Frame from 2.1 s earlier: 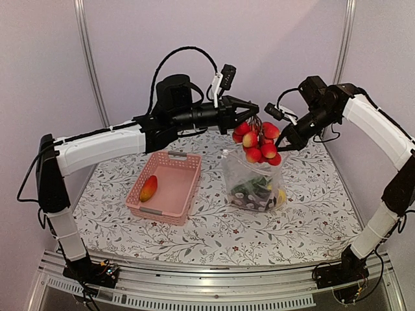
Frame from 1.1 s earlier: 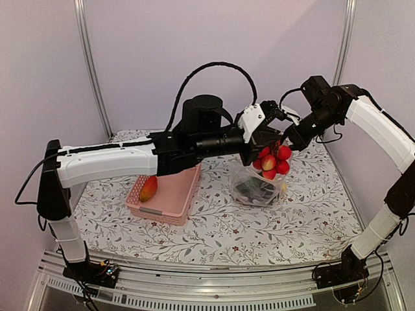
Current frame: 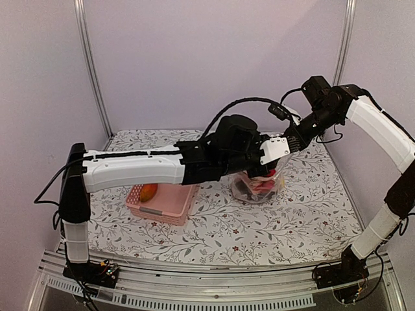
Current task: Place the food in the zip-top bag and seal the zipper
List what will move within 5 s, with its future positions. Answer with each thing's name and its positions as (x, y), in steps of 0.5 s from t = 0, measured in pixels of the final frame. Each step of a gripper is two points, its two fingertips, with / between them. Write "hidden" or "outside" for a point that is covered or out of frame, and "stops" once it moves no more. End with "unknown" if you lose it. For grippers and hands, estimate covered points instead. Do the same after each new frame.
clear zip-top bag: (261, 174) (269, 172) (270, 172) (271, 172) (272, 171) (264, 164) (259, 161) (255, 161) (251, 161) (250, 162) (249, 159)
red lychee bunch: (263, 181) (262, 182) (264, 183) (265, 184) (264, 184) (254, 175) (251, 172) (247, 172) (244, 173) (243, 172) (239, 168)
yellow lemon: (279, 182) (266, 166) (266, 168) (270, 169) (271, 170) hidden hidden hidden hidden hidden (261, 182)
green cucumber: (243, 187) (250, 172) (251, 174) (254, 170) (254, 169) hidden hidden hidden hidden hidden (253, 163)
robot's left gripper: (274, 144)/(278, 157) (247, 112)/(260, 132) (239, 181)/(247, 197) (256, 175)/(262, 182) (260, 173)/(260, 174) (244, 149)/(244, 149) (242, 148)/(242, 148) (234, 146)/(234, 146) (231, 143)/(231, 143) (229, 143)/(229, 143) (222, 136)/(222, 136)
robot's right gripper: (278, 149)/(278, 149) (281, 146)/(282, 146) (281, 145)/(282, 145) (282, 148)/(282, 148) (284, 147)/(284, 147) (290, 148)/(293, 145) (276, 143)/(280, 136) (272, 130)/(276, 119) (257, 135)/(258, 128) (255, 129)/(257, 120) (254, 130)/(254, 130)

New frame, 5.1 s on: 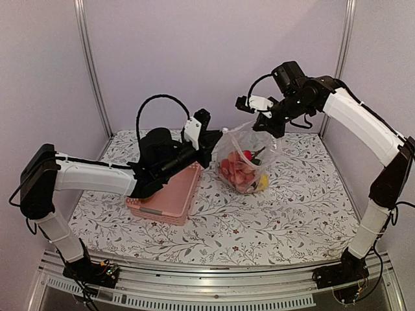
clear zip-top bag: (248, 158) (259, 155) (269, 158) (278, 161) (278, 163) (277, 163) (277, 164) (276, 165) (273, 168) (271, 170) (269, 173)
red lychee bunch: (238, 168) (250, 164) (261, 166) (271, 169) (271, 170) (271, 172) (270, 173) (269, 174) (266, 178) (263, 181) (261, 186)
red-orange mango: (148, 189) (148, 189) (148, 189) (148, 189) (148, 189) (148, 190) (149, 190) (162, 178) (191, 148) (221, 119) (271, 137)
yellow lemon: (261, 182) (271, 175) (282, 170) (292, 165) (292, 167) (292, 167) (292, 168) (291, 171) (289, 176) (287, 182) (281, 183)
green cucumber: (253, 163) hidden hidden (279, 156) (279, 157) (278, 158) (277, 159) (276, 161) (273, 165) (271, 168) (270, 172)
robot's left gripper: (220, 132)/(221, 133) (207, 123)/(220, 129) (174, 151)/(187, 153) (155, 173)/(165, 173) (152, 180)/(165, 181) (147, 182)/(160, 185) (145, 185)/(159, 189) (151, 183)/(161, 185) (173, 150)/(184, 151) (218, 111)/(226, 116) (271, 128)/(277, 140)
robot's right gripper: (255, 128)/(255, 128) (280, 118)/(280, 118) (281, 131)/(281, 131) (280, 136)/(280, 136) (280, 138)/(280, 138) (278, 140)/(278, 140) (276, 143)/(277, 143) (276, 143)/(277, 143) (274, 145)/(275, 145) (271, 142)/(271, 142) (268, 143)/(268, 143)

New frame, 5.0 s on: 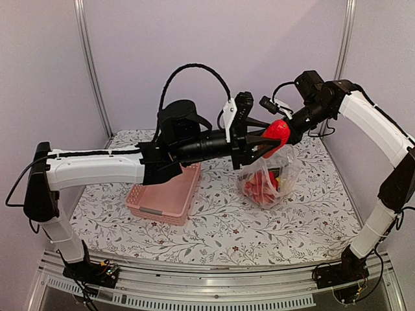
clear zip-top bag: (268, 174) (268, 174) (268, 174) (268, 174) (268, 174) (269, 174) (271, 181) (267, 179) (265, 174) (260, 164) (258, 164)
red lychee bunch: (261, 187) (260, 187) (260, 188) (260, 188) (259, 187) (260, 188) (263, 194) (260, 193) (257, 189) (250, 179) (250, 178)
red-orange mango: (275, 138) (284, 150) (281, 155) (278, 163) (274, 174) (276, 176) (282, 180) (277, 178) (273, 173) (266, 163) (266, 163)
robot's left gripper: (274, 130)/(279, 142) (286, 143)/(291, 155) (282, 147)/(289, 161) (273, 142)/(285, 160) (260, 136)/(273, 157) (229, 149)/(240, 164) (252, 160)/(259, 175) (256, 161)/(262, 173) (257, 161)/(257, 161) (245, 147)/(245, 147) (244, 147)/(244, 147)
robot's right gripper: (268, 143)/(268, 143) (268, 144)/(268, 143) (268, 143)/(268, 143) (267, 143)/(267, 143) (266, 142)/(267, 142) (269, 142)/(269, 142) (269, 145)/(269, 145) (262, 142)/(262, 142) (262, 142)/(265, 138) (289, 147)/(291, 138) (276, 170)/(276, 159)

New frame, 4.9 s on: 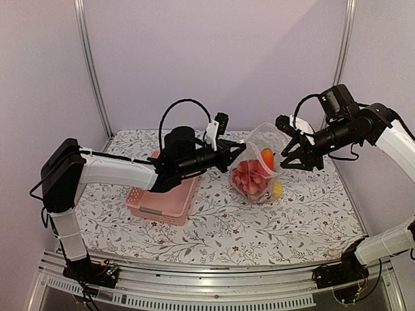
clear zip-top bag: (258, 164) (257, 165) (254, 165) (254, 165) (254, 166) (247, 166) (246, 166) (248, 166) (250, 173) stops
red lychee bunch: (250, 178) (250, 178) (251, 175) (251, 176) (250, 177) (243, 178) (241, 178) (242, 178) (241, 181) (239, 185) (238, 184)
red-orange mango: (266, 163) (266, 163) (269, 157) (269, 167) (267, 170) (261, 170) (259, 170) (259, 170) (261, 175) (260, 179) (259, 179)
robot's left gripper: (244, 146)/(244, 146) (243, 147)/(243, 147) (239, 141)/(239, 141) (238, 143)/(238, 143) (235, 144)/(235, 144) (224, 140)/(230, 145) (226, 137)/(226, 137) (227, 140)/(227, 140) (231, 150)/(231, 150) stops
robot's right gripper: (281, 166)/(282, 156) (270, 177)/(270, 168) (276, 151)/(276, 151) (276, 147)/(276, 147) (273, 143)/(273, 142) (265, 135)/(265, 135) (262, 136)/(263, 135) (259, 125)/(262, 116) (251, 137)/(252, 116) (243, 157)/(240, 138) (239, 149)/(239, 142)

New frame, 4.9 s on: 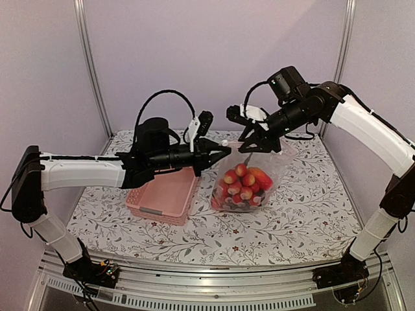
clear zip-top bag: (250, 175) (247, 175) (248, 175) (248, 176) (248, 176) (248, 176) (245, 177) (244, 178) stops
robot's left gripper: (230, 151)/(230, 151) (226, 146)/(227, 147) (226, 147)/(226, 147) (227, 148)/(227, 148) (226, 148)/(227, 149) (225, 147)/(225, 147) (220, 149)/(220, 149) (215, 150)/(215, 150) (214, 150)/(214, 150) stops
robot's right gripper: (240, 151)/(240, 143) (238, 143)/(238, 143) (236, 147)/(235, 137) (227, 145)/(226, 137) (226, 144)/(226, 143) (226, 145)/(226, 143) (230, 145)/(230, 143) (256, 149)/(256, 147) (270, 152)/(270, 150) (276, 155)/(276, 153) (279, 156)/(279, 155)

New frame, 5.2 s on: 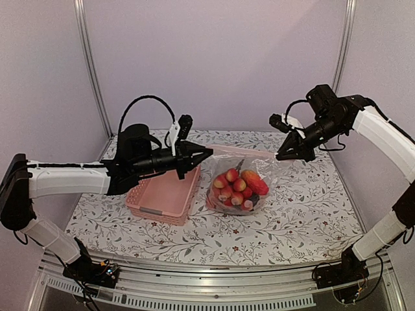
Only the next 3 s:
clear zip-top bag: (242, 179) (242, 180) (241, 181) (241, 179) (240, 176) (239, 173) (239, 172)
red lychee bunch: (231, 188) (231, 188) (231, 189) (231, 188) (231, 183) (230, 179) (230, 177)
robot's left gripper: (211, 151)/(211, 151) (211, 152)/(211, 152) (210, 152)/(210, 152) (216, 142)/(216, 142) (218, 95)/(218, 95) (214, 176)/(216, 181) (168, 112)/(185, 122)
robot's right gripper: (280, 157)/(280, 156) (285, 159)/(285, 158) (289, 162)/(289, 160) (292, 158)/(292, 157) (286, 104)/(286, 103) (282, 198)/(283, 190) (299, 133)/(312, 118)

